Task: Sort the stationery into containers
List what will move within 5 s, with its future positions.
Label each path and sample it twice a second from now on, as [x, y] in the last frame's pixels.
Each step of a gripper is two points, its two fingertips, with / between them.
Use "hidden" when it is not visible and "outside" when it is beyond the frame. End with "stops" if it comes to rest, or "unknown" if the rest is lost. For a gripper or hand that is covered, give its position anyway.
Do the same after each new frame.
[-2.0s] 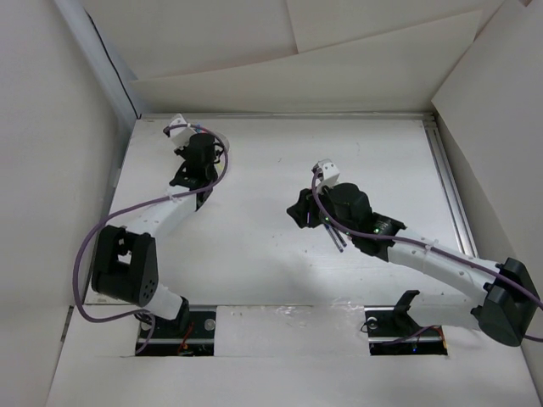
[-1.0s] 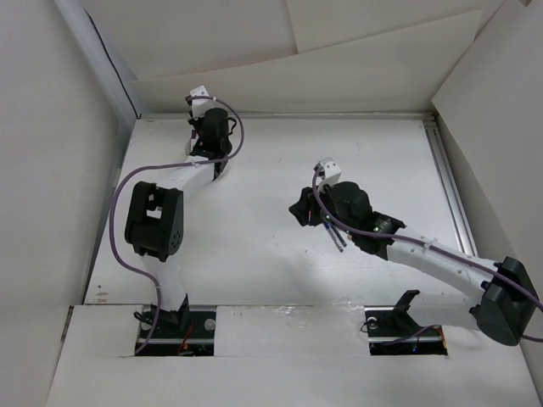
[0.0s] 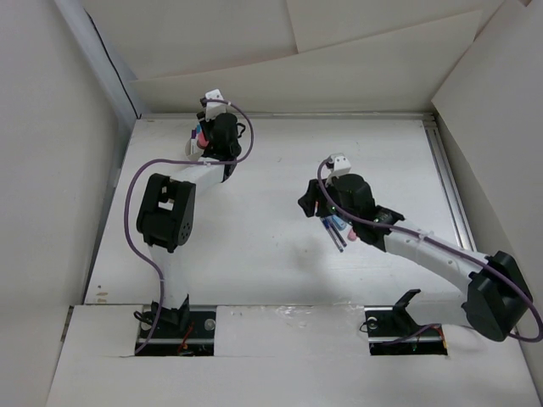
blue and clear pen: [330, 231] [330, 231] [330, 232] [328, 232] [319, 230] [306, 222] [294, 208] [289, 209] [269, 174] [250, 138] hidden
robot's left gripper: [204, 121]/[214, 118] [218, 116]/[225, 112] [258, 161]/[264, 160] [258, 168]/[264, 167] [263, 172]/[269, 171] [264, 183]/[273, 183] [279, 196]/[291, 195] [290, 193]/[292, 192] [269, 159]/[272, 158] [223, 115]/[227, 114] [210, 120]/[213, 119]
robot's right gripper: [299, 200]/[313, 197] [323, 219]/[323, 219] [329, 233]/[336, 233] [330, 239]/[336, 239] [321, 238]/[321, 238] [309, 224]/[309, 224] [295, 214]/[295, 214] [291, 216]/[291, 216] [292, 207]/[301, 204] [300, 214]/[312, 210] [302, 213]/[315, 209]

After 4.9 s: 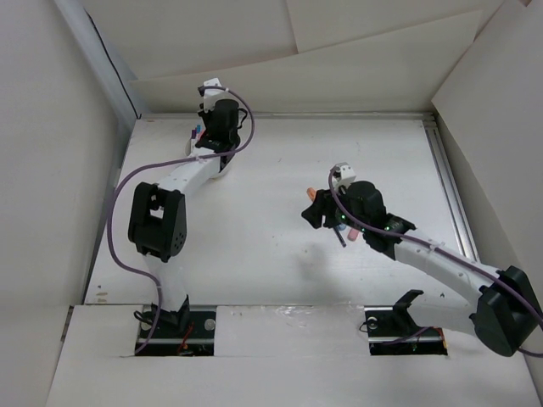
dark pen with clear cap: [334, 227] [334, 227] [334, 227] [334, 227] [334, 227] [331, 227] [320, 222] [300, 200] [286, 197] [282, 194] [265, 164]
robot's left gripper: [210, 118]/[214, 117] [209, 121]/[216, 120] [216, 121]/[226, 118] [269, 169]/[278, 168] [269, 176]/[277, 176] [268, 179]/[277, 179] [268, 179]/[276, 180] [276, 186]/[287, 188] [281, 189]/[290, 190] [284, 186]/[287, 186] [263, 156]/[267, 155]
robot's right gripper: [302, 213]/[315, 209] [305, 210]/[320, 206] [326, 204]/[328, 204] [333, 230]/[341, 231] [338, 237]/[347, 238] [329, 235]/[337, 236] [326, 238]/[326, 238] [300, 207]/[300, 207] [288, 207]/[288, 207] [285, 207]/[285, 207] [291, 204]/[304, 199]

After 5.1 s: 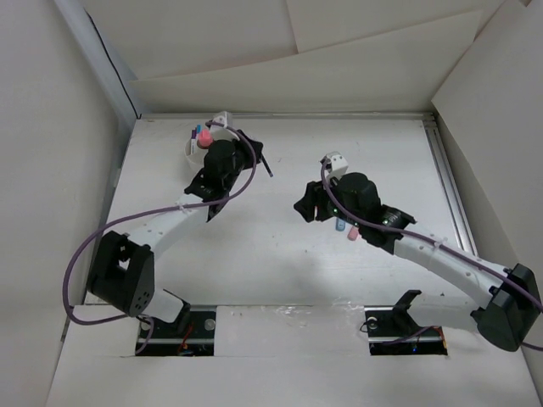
dark pen with clear cap: [261, 157] hidden hidden hidden hidden hidden [220, 145] stops
orange highlighter: hidden [313, 198] [313, 198] [313, 198] [313, 198] [313, 198] [314, 197] [308, 198] [291, 202] [287, 202] [287, 203]
robot's left gripper: [256, 144]/[260, 143] [215, 123]/[219, 121] [208, 123]/[211, 122] [204, 126]/[216, 122] [217, 116]/[228, 112] [252, 179]/[262, 177] [263, 182]/[272, 180] [274, 194]/[283, 192] [278, 192]/[288, 190] [277, 193]/[284, 190] [285, 193]/[288, 192]
robot's right gripper: [294, 205]/[307, 200] [299, 212]/[311, 208] [300, 208]/[312, 205] [300, 208]/[313, 205] [315, 205]/[316, 205] [310, 209]/[327, 209] [312, 201]/[325, 202] [313, 202]/[319, 202] [290, 209]/[295, 208] stops

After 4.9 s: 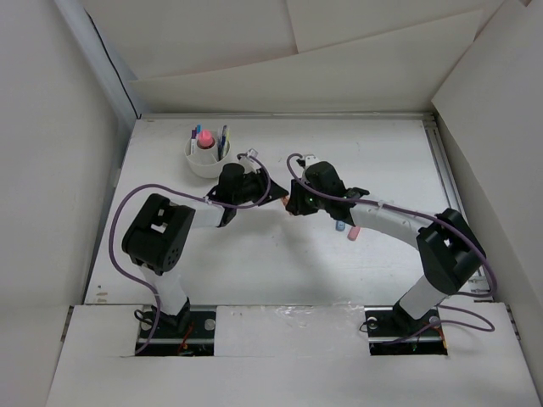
orange highlighter: [287, 203] [285, 201] [266, 186] [210, 147] hidden hidden hidden hidden [204, 161] stops
robot's left gripper: [285, 194]/[288, 193] [283, 192]/[286, 191] [267, 176]/[270, 174] [188, 133]/[192, 130] [179, 143]/[182, 140] [188, 147]/[191, 144] [184, 150]/[194, 142] [234, 163]/[243, 158] [257, 175]/[266, 173] [261, 178]/[269, 177] [261, 178]/[269, 177]
robot's right gripper: [287, 207]/[292, 206] [285, 207]/[293, 205] [289, 200]/[302, 196] [294, 203]/[307, 199] [294, 202]/[307, 198] [296, 203]/[309, 199] [313, 195]/[324, 194] [334, 202]/[346, 204] [334, 196]/[346, 198] stops

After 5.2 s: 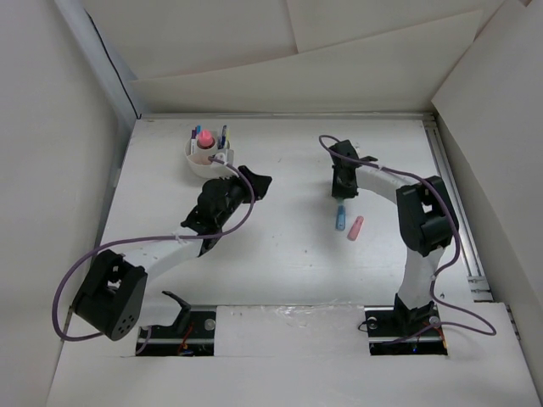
green highlighter: [339, 192] [327, 186] [287, 190] [278, 193] [271, 192] hidden hidden hidden hidden hidden [197, 161]
robot's left gripper: [262, 178]/[270, 177] [268, 188]/[278, 187] [272, 191]/[283, 190] [275, 191]/[279, 190] [272, 185]/[275, 184] [230, 157]/[233, 154] [181, 136]/[185, 132] [185, 144]/[188, 141] [188, 149]/[193, 144] [191, 149]/[203, 139] [243, 177]/[254, 173]
robot's right gripper: [339, 196]/[344, 197] [324, 190]/[330, 190] [289, 200]/[294, 198] [279, 207]/[283, 205] [276, 206]/[291, 200] [301, 204]/[301, 204] [307, 204]/[307, 204] [307, 203]/[307, 203] [307, 202]/[312, 201] [328, 193]/[328, 193] [334, 207]/[345, 209]

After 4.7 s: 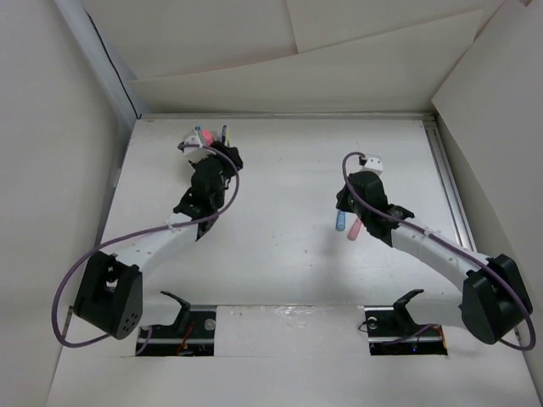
blue highlighter: [340, 218] [340, 218] [340, 218] [338, 218] [330, 216] [309, 214] [289, 213] [282, 211] [271, 198] [243, 175] [203, 153]
robot's left gripper: [222, 154]/[233, 148] [251, 180]/[261, 177] [262, 186]/[271, 186] [260, 184]/[269, 184] [260, 188]/[269, 188] [268, 193]/[276, 193] [277, 203]/[284, 202] [285, 202]/[288, 201] [272, 188]/[274, 187] [216, 144]/[219, 141] [179, 144]/[182, 140]
robot's right gripper: [338, 195]/[338, 195] [334, 212]/[345, 214] [337, 219]/[348, 222] [338, 221]/[344, 223] [330, 220]/[336, 222] [307, 210]/[313, 209] [288, 218]/[294, 216] [283, 219]/[289, 217] [281, 211]/[297, 205] [298, 212]/[315, 208] [300, 209]/[317, 205]

